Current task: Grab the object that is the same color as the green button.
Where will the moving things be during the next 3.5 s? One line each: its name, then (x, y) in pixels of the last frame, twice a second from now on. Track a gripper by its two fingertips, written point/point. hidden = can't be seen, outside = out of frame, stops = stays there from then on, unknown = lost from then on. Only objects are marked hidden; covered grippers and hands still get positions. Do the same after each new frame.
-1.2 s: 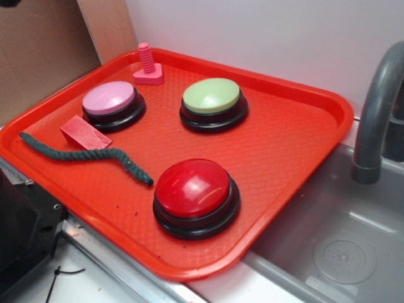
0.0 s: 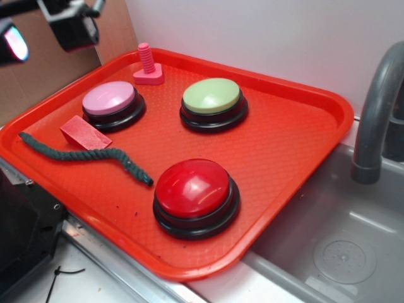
dark green rope: (89, 155) (89, 155) (89, 155) (89, 152) (93, 148) (91, 143) (77, 106) (66, 71)
robot's right gripper: (31, 63)/(88, 50) (81, 128)/(129, 100) (106, 165)/(147, 137) (126, 164)/(158, 142) (135, 159)/(154, 146) (133, 157)/(146, 150) (108, 106)/(123, 104) (86, 48)/(99, 49)

